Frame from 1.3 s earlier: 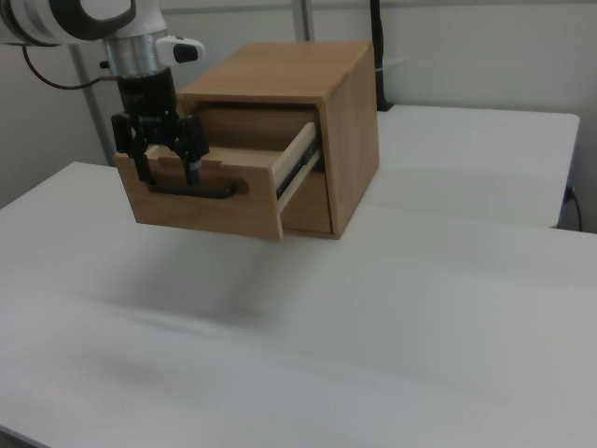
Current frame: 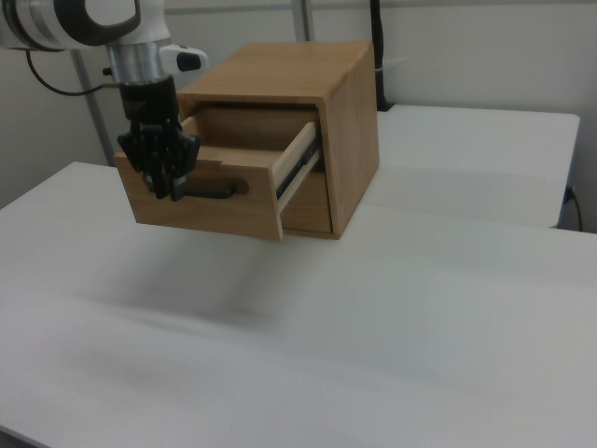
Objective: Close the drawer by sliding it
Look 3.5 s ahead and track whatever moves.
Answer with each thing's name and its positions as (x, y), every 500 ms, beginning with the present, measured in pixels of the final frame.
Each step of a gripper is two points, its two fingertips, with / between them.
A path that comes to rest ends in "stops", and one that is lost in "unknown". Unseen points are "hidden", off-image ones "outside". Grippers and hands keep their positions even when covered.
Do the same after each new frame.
wooden drawer with black handle: (218, 172) (218, 172) (226, 165) (240, 152) (253, 141) (256, 135) stops
gripper: (179, 199)/(164, 198) (174, 214)/(174, 214) (183, 186)/(183, 186) (213, 158)/(212, 158) (233, 143)/(233, 143) (237, 138)/(237, 138) (188, 167)/(178, 165) (187, 170)/(149, 162)

